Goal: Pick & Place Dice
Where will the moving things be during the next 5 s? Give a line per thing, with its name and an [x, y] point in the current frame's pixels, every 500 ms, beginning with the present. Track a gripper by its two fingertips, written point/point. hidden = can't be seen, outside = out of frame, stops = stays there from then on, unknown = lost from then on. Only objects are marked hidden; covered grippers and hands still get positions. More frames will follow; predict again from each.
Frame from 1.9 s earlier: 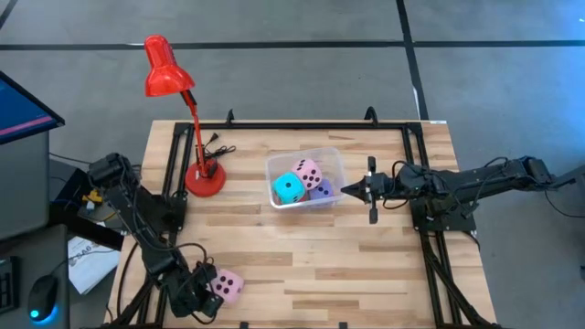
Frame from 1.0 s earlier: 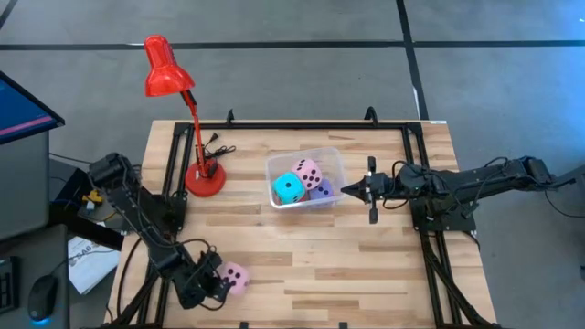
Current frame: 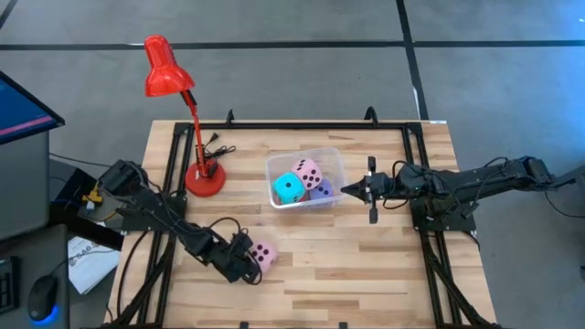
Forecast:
robot's left gripper: [254, 268]/[254, 268] [254, 267]/[254, 267] [278, 256]/[278, 256] [287, 263]/[287, 263] [279, 259]/[279, 259] [292, 267]/[292, 267] [264, 263]/[264, 263] [254, 257]/[254, 257] [252, 252]/[258, 258] [248, 245]/[263, 262] [249, 240]/[267, 259]

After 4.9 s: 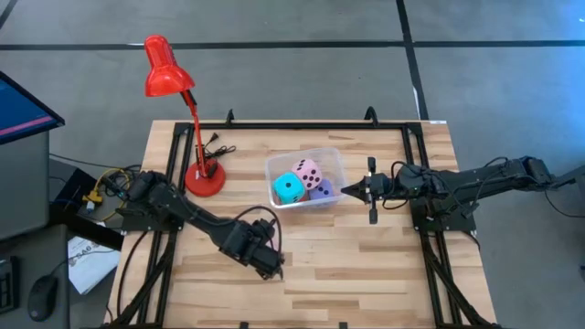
pink die: [264, 255] [264, 255] [262, 256] [260, 256] [260, 256] [261, 255] [261, 255] [261, 256] [261, 255] [263, 253] [273, 237]

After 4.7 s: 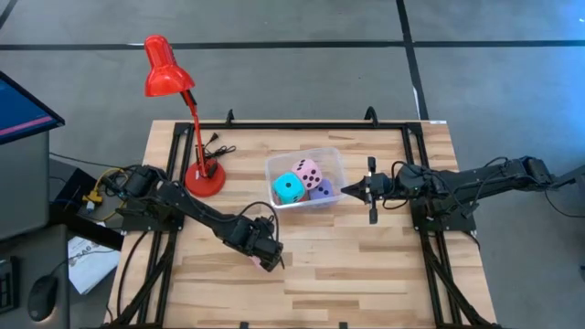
pink die: [263, 252] [280, 227] [297, 203] [314, 181] [329, 174] stops
robot's left gripper: [253, 242]/[269, 257] [262, 242]/[278, 256] [284, 205]/[296, 224] [304, 171]/[318, 190] [321, 165]/[332, 186] [319, 163]/[331, 185] [315, 160]/[329, 180] [311, 156]/[324, 178] [290, 168]/[308, 188] [288, 199]/[302, 215] [279, 214]/[288, 224]
robot's right gripper: [341, 190]/[341, 190] [341, 190]/[341, 190] [341, 190]/[341, 190] [347, 166]/[347, 166] [349, 168]/[349, 168] [332, 174]/[332, 174] [328, 176]/[328, 176] [326, 171]/[326, 171] [335, 177]/[335, 177] [347, 180]/[347, 180] [347, 180]/[347, 180]

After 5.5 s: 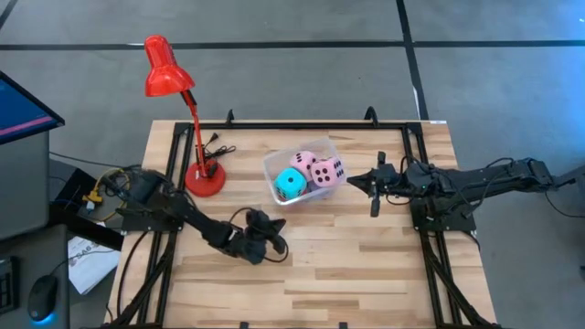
turquoise die: [291, 184] [291, 184] [290, 178] [290, 173] stops
robot's left gripper: [286, 220]/[286, 220] [292, 212]/[292, 212] [291, 199]/[291, 199] [288, 193]/[288, 193] [286, 190]/[286, 190] [287, 200]/[287, 200] [281, 189]/[281, 189] [273, 151]/[273, 151] [245, 150]/[245, 150] [221, 150]/[221, 150] [209, 150]/[209, 150]
robot's right gripper: [347, 180]/[347, 180] [347, 179]/[347, 179] [347, 179]/[347, 179] [347, 179]/[347, 179] [347, 179]/[347, 179] [347, 179]/[347, 179] [347, 179]/[347, 179] [345, 156]/[345, 156] [354, 153]/[354, 153] [371, 153]/[371, 153] [382, 152]/[382, 152]

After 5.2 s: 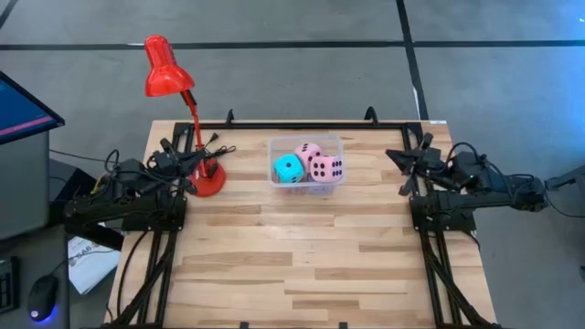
robot's left gripper: [207, 151]/[207, 151] [207, 151]/[207, 151] [208, 151]/[208, 151] [212, 158]/[212, 158] [224, 165]/[224, 165] [227, 169]/[227, 169] stops
robot's right gripper: [386, 151]/[386, 151] [390, 152]/[390, 152] [391, 161]/[391, 161] [387, 167]/[387, 167] [374, 176]/[374, 176] [368, 192]/[368, 192] stops

